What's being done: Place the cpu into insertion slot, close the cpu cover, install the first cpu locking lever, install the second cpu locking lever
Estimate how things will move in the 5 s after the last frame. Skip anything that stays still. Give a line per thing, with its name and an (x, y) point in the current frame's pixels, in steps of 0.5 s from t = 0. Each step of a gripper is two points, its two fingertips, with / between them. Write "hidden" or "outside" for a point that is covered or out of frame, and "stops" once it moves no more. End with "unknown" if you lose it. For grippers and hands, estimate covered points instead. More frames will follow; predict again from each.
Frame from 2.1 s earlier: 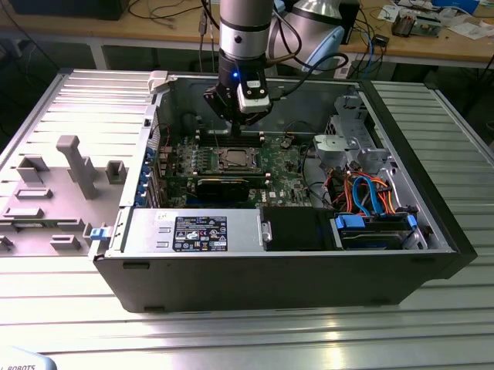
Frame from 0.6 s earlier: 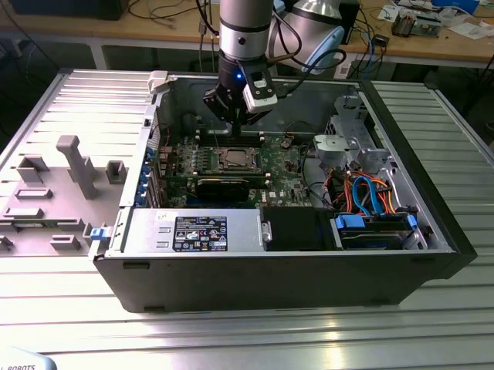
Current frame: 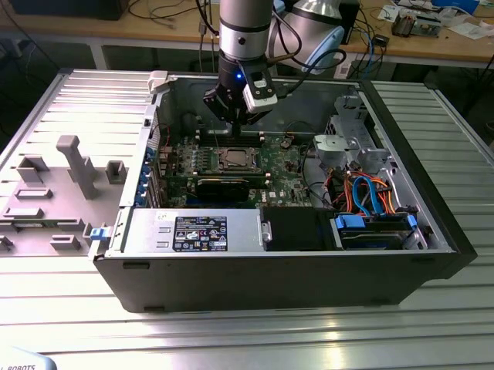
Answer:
gripper: (236, 137)/(236, 137) (236, 137)/(235, 137) (236, 138)/(235, 138) (231, 137)/(231, 137) (232, 137)/(232, 137) (232, 137)/(232, 137) (232, 137)/(232, 137) (228, 137)/(228, 137) (224, 137)/(224, 137) stops

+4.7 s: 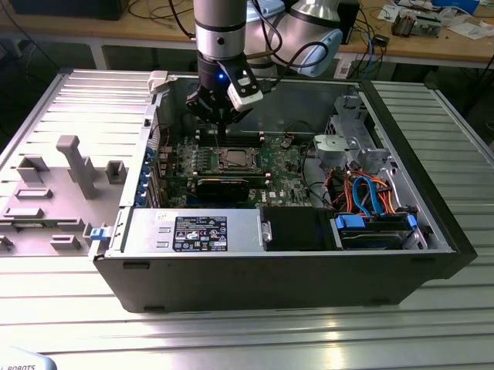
gripper: (222, 137)/(222, 137) (222, 137)/(222, 137) (221, 137)/(220, 137) (219, 137)/(219, 137) (219, 137)/(218, 137) (217, 137)/(217, 137) (217, 137)/(216, 137) (216, 137)/(215, 137) (215, 137)/(215, 137) stops

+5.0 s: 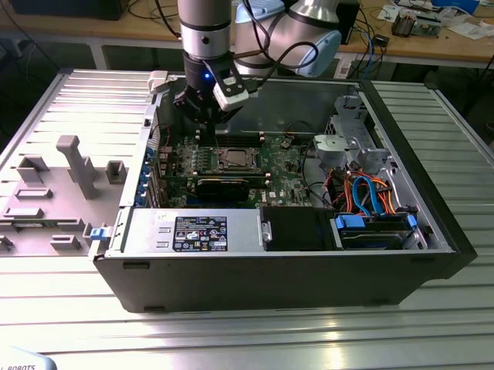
metal cpu locking lever: (215, 135) (215, 135) (215, 135) (215, 135) (215, 135) (215, 135) (216, 135) (217, 135) (220, 136) (223, 137) (226, 137)

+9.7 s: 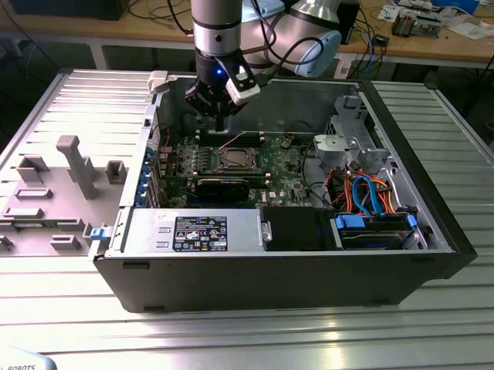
gripper: (220, 130)/(219, 130) (220, 130)/(219, 130) (229, 137)/(228, 137) (229, 138)/(229, 138) (230, 138)/(230, 138) (231, 138)/(230, 138) (232, 137)/(232, 137) (234, 137)/(233, 137) (236, 137)/(236, 137) (239, 138)/(239, 138) (241, 140)/(241, 140)

